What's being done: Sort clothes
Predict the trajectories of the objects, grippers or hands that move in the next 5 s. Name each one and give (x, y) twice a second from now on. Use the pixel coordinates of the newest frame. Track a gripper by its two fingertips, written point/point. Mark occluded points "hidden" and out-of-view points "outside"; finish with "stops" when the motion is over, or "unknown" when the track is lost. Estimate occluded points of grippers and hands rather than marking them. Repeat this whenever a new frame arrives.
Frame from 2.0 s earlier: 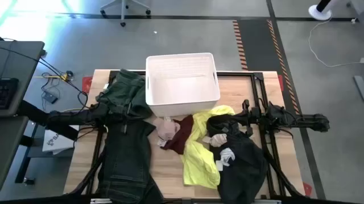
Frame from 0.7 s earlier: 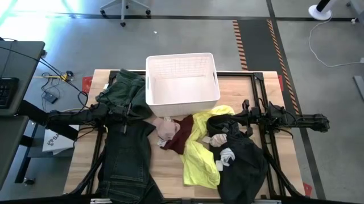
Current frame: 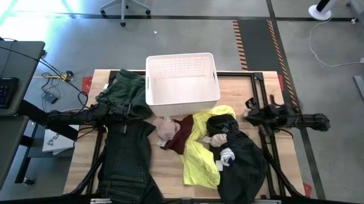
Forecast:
light pink rolled socks: (217, 140) (217, 140) (217, 140) (217, 140) (217, 140) hidden hidden hidden hidden hidden (187, 81)
right gripper: (242, 117)/(242, 119) (235, 119)/(235, 121) (228, 122)/(229, 124) (219, 127)/(222, 132) (213, 133)/(217, 142) (213, 136)/(217, 146) (215, 138)/(218, 144) (214, 137)/(215, 141) (206, 119)/(207, 123) (195, 91)/(195, 95) (190, 75)/(188, 80)

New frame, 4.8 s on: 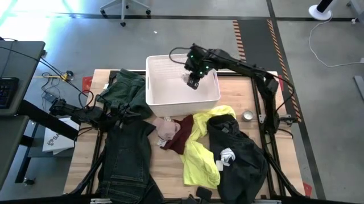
light pink rolled socks: (187, 77) (187, 87) (187, 91) stops
white rolled socks: (226, 156) (226, 156) (226, 156) (226, 156) (226, 156) (226, 156) (225, 156) (218, 151) (202, 117) (193, 76) (193, 75)
right gripper: (188, 75)/(187, 78) (194, 75)/(190, 83) (196, 78)/(192, 88) (205, 97)/(204, 108) (216, 128)/(220, 140) (224, 151)/(230, 161) (224, 153)/(227, 159) (217, 150)/(219, 153) (201, 116)/(202, 120) (192, 75)/(191, 79) (194, 77)/(192, 83)

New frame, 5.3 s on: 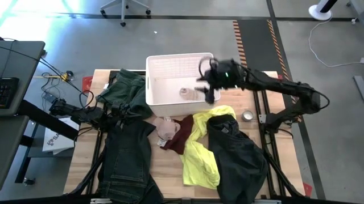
maroon underwear: (180, 135) (180, 135) (180, 135) (180, 135) (180, 135) (180, 135) (180, 135) (179, 133) (179, 124) (184, 108) (186, 88)
left gripper: (140, 117)/(140, 116) (140, 117)/(140, 116) (140, 115)/(140, 114) (142, 115)/(142, 114) (152, 130)/(152, 127) (166, 149)/(165, 141) (172, 148)/(170, 137) (173, 142)/(172, 137) (174, 121)/(173, 118) (174, 90)/(173, 88) (176, 70)/(176, 68)
right gripper: (196, 80)/(194, 88) (210, 138)/(213, 147) (208, 150)/(210, 160) (205, 149)/(207, 160) (202, 144)/(202, 154) (202, 145)/(203, 155) stops

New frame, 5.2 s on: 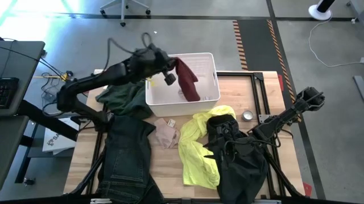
maroon underwear: (187, 80) (179, 83) (175, 86) stops
pink underwear: (167, 133) (167, 133) (167, 133) (167, 133) (167, 133) (167, 132) (167, 135) (170, 145) (183, 130) (173, 111) (163, 92)
left gripper: (177, 62)/(177, 60) (170, 77)/(168, 74) (164, 85)/(161, 80) (165, 91)/(159, 82) (165, 107)/(161, 100) (165, 124)/(162, 117) (166, 139)/(164, 133) (168, 143)/(167, 141) (175, 131)/(174, 128) (169, 110)/(167, 107) (162, 88)/(160, 86)

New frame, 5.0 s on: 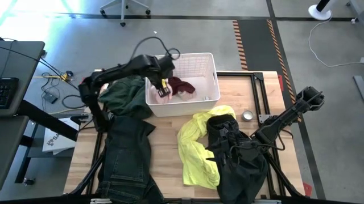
black garment: (237, 159) (237, 159) (237, 159) (237, 159) (237, 159) (237, 159) (235, 160) (234, 161) (224, 160) (202, 157) (197, 157)
left gripper: (162, 88)/(160, 86) (165, 91)/(161, 86) (168, 94)/(161, 87) (167, 88)/(159, 79) (168, 125)/(167, 112) (169, 151)/(167, 142) (171, 150)/(168, 141) (172, 148)/(168, 140) (171, 148)/(168, 139) (167, 149)/(164, 141) (165, 149)/(162, 141)
right gripper: (205, 148)/(206, 159) (205, 148)/(206, 159) (205, 148)/(206, 159) (205, 148)/(206, 159) (221, 149)/(224, 160) (223, 138)/(229, 148) (218, 138)/(222, 145) (213, 138)/(216, 143) (204, 136)/(206, 139) (189, 131)/(191, 134) (192, 142)/(195, 151)

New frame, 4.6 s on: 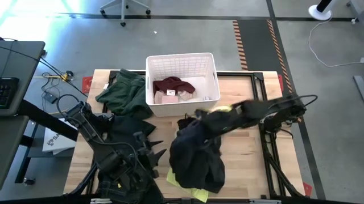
black garment: (197, 156) (197, 157) (197, 157) (197, 157) (198, 156) (198, 149) (197, 141) (196, 117) (191, 65) (187, 72) (184, 84)
right gripper: (187, 130)/(188, 133) (193, 145)/(197, 155) (196, 143)/(200, 153) (200, 135)/(203, 144) (207, 129)/(208, 133) (206, 116)/(206, 119) (202, 102)/(202, 104) (205, 72)/(204, 75) (210, 21)/(208, 24) (185, 39)/(183, 42) (174, 69)/(173, 72)

